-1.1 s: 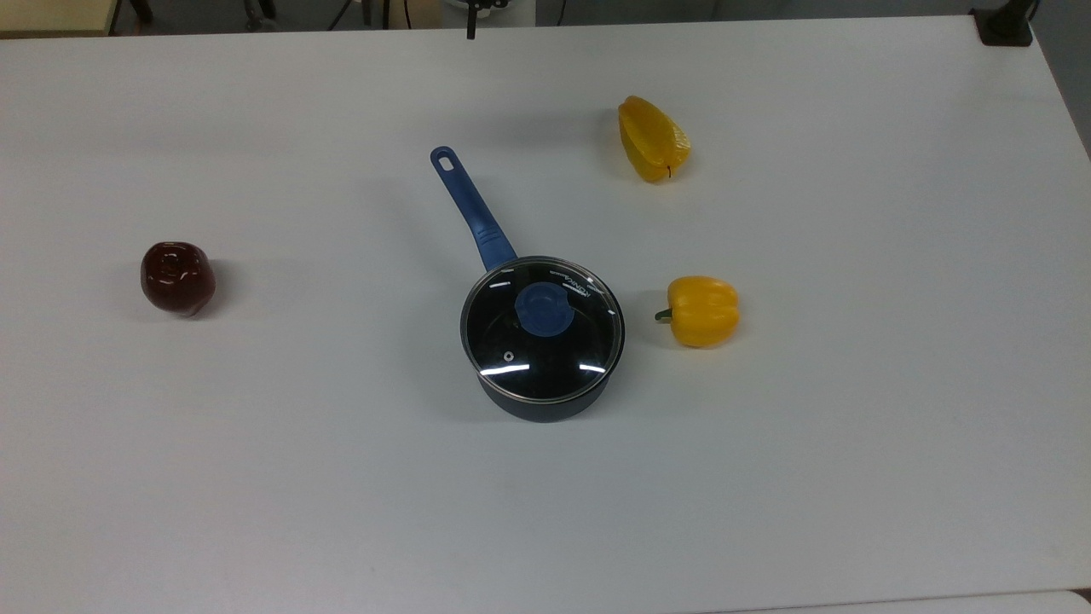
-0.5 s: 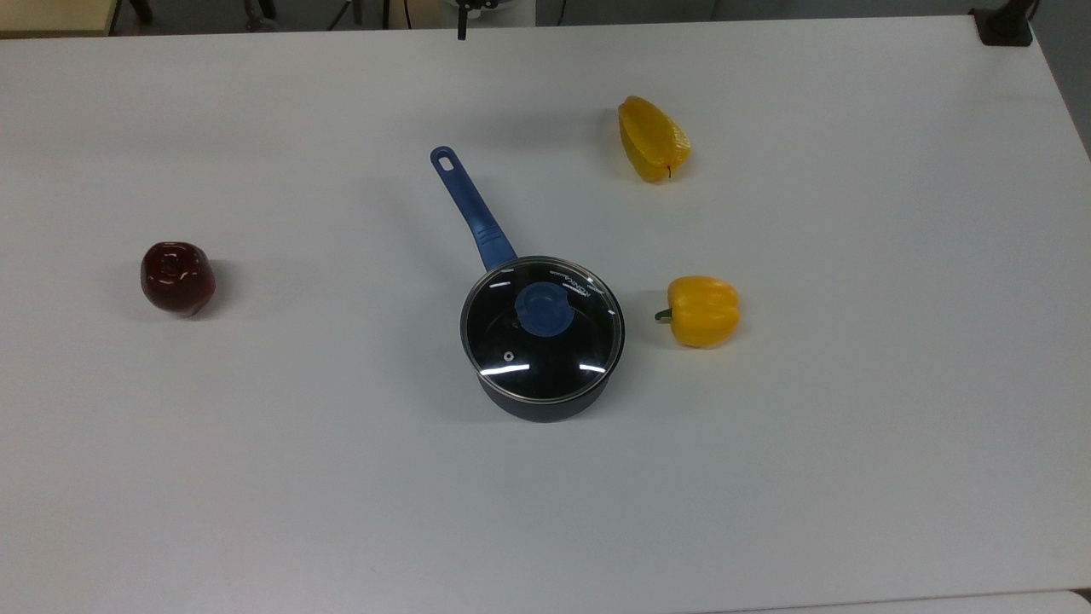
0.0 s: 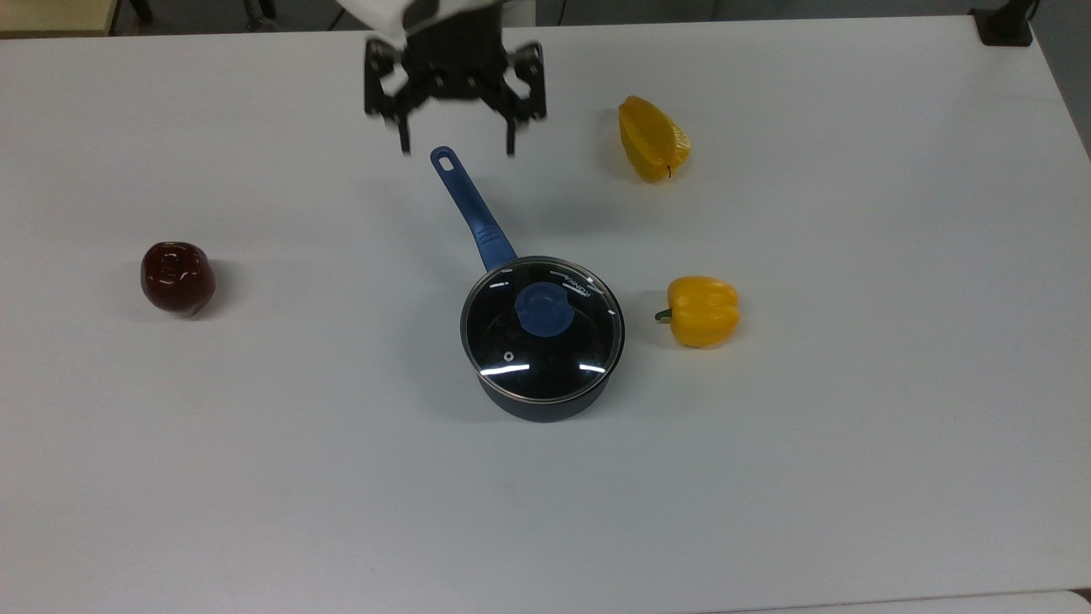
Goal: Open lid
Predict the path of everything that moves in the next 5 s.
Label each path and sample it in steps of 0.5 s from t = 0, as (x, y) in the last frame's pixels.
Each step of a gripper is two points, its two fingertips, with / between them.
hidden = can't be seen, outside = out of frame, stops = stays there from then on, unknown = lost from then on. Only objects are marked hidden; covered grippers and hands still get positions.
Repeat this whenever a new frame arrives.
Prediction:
glass lid with blue knob: (542, 327) (542, 327) (542, 327) (542, 327) (547, 327) (543, 314) (448, 274) (368, 257) (364, 264) stops
black two-finger gripper: (406, 152)/(510, 153) (448, 275)/(545, 258) (502, 321)/(592, 302) (510, 327)/(588, 311) (521, 327)/(583, 314) (517, 309)/(578, 296) (416, 265)/(479, 258) (330, 248)/(393, 249) (327, 256)/(388, 258) (322, 250)/(395, 252) (318, 196)/(409, 200)

